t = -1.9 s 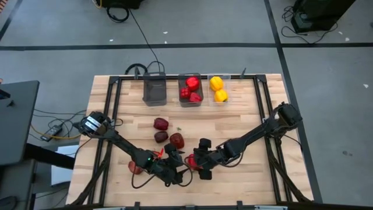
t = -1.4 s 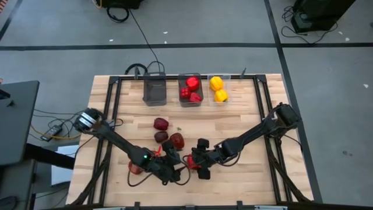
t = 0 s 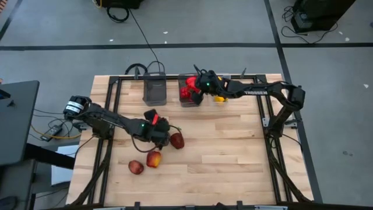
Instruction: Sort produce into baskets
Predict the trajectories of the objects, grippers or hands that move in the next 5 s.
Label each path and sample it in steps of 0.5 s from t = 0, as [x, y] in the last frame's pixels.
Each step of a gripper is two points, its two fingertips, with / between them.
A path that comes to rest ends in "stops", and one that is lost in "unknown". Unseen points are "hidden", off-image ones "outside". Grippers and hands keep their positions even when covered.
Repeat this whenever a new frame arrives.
large dark red apple: [177, 141] [177, 141] [177, 141] [177, 141] [177, 141] [177, 141] [178, 148] [181, 161] [182, 164] stops
robot's left gripper: [161, 117]/[166, 131] [159, 112]/[164, 125] [158, 117]/[163, 131] [166, 118]/[169, 133] [167, 122]/[171, 135] [164, 120]/[167, 129] [164, 123]/[166, 130] [158, 120]/[160, 128] [157, 122]/[159, 129] [152, 114]/[156, 125] [152, 115]/[153, 129]
robot's right gripper: [190, 91]/[198, 81] [190, 95]/[198, 83] [190, 121]/[194, 108] [184, 142]/[186, 128] [178, 143]/[180, 131] [177, 138]/[179, 128] [177, 141]/[180, 131] [180, 156]/[181, 145] [182, 135]/[185, 126] [182, 139]/[184, 130] [182, 141]/[184, 133]

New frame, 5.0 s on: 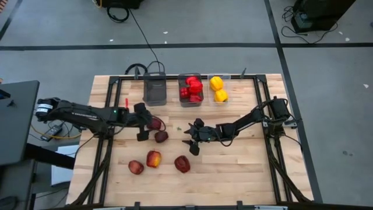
burgundy apple: [154, 124] [155, 126] [160, 126] [164, 124] [164, 125] [163, 125] hidden hidden [154, 82] hidden [155, 82]
robot's left gripper: [152, 115]/[153, 129] [152, 123]/[150, 135] [153, 122]/[153, 128] [162, 117]/[163, 123] [164, 115]/[167, 128] [164, 119]/[166, 129] [165, 100]/[167, 111] [158, 78]/[163, 88] [152, 74]/[159, 85] [154, 73]/[161, 84] [147, 119]/[150, 131]

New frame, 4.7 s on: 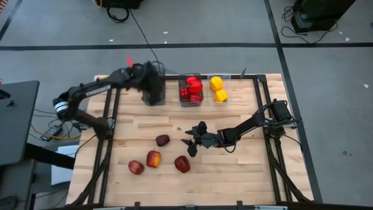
small dark purple apple: [163, 140] [163, 140] [163, 140] hidden hidden hidden hidden hidden [155, 95] stops
robot's left gripper: [155, 85]/[160, 97] [146, 130]/[149, 142] [160, 130]/[162, 144] [164, 130]/[165, 145] [162, 131]/[164, 139] [157, 119]/[160, 127] [153, 92]/[158, 99] [149, 84]/[155, 90] [145, 86]/[154, 95] [151, 112]/[157, 122] [147, 138]/[152, 151]
robot's right gripper: [181, 139]/[185, 132] [181, 145]/[184, 137] [183, 150]/[186, 142] [182, 151]/[185, 143] [182, 151]/[184, 143] [182, 152]/[185, 144] [181, 151]/[184, 143] [182, 145]/[186, 136] [181, 142]/[186, 134] [182, 141]/[186, 132] [184, 141]/[188, 132]

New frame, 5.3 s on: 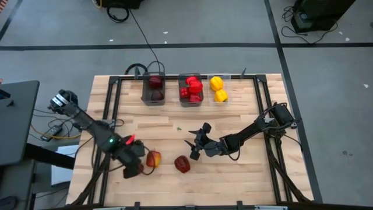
small red apple: [136, 167] [136, 167] hidden hidden hidden hidden hidden [148, 92] stops
robot's left gripper: [136, 153]/[138, 168] [139, 159]/[135, 174] [140, 161]/[136, 175] [141, 158]/[140, 168] [153, 123]/[153, 134] [150, 88]/[154, 98] [151, 76]/[156, 86] [146, 78]/[154, 90] [153, 103]/[157, 114] [157, 135]/[155, 148] [161, 156]/[152, 165]

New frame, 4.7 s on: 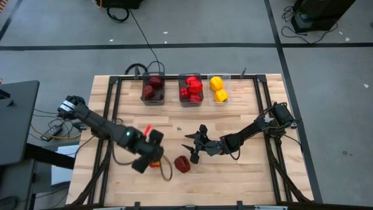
red and yellow apple: [154, 159] [154, 152] [155, 149] [156, 149] [157, 148] hidden hidden hidden [157, 80] [156, 84] [157, 85]
robot's left gripper: [160, 147]/[154, 160] [161, 155]/[151, 162] [164, 150]/[154, 156] [167, 145]/[155, 154] [164, 144]/[151, 152] [163, 143]/[151, 152] [164, 137]/[157, 148] [162, 107]/[160, 120] [153, 74]/[160, 85] [151, 79]/[158, 89] [160, 95]/[166, 107]

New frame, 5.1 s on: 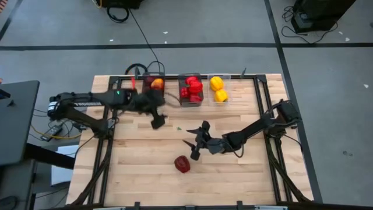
large dark red apple: [182, 164] [182, 164] [182, 164] hidden hidden hidden hidden hidden hidden [152, 93] [152, 93]
robot's left gripper: [162, 102]/[167, 115] [180, 133]/[178, 149] [189, 155]/[182, 169] [187, 158]/[181, 171] [183, 148]/[179, 160] [175, 123]/[174, 135] [151, 88]/[156, 99] [148, 84]/[154, 96] [157, 92]/[163, 105] [161, 117]/[165, 131] [160, 118]/[163, 131]
robot's right gripper: [183, 139]/[186, 130] [196, 141]/[200, 131] [199, 139]/[205, 130] [200, 138]/[205, 130] [200, 138]/[205, 130] [200, 139]/[205, 130] [200, 139]/[205, 130] [200, 138]/[205, 129] [199, 139]/[204, 131] [197, 135]/[202, 128] [190, 130]/[194, 124]

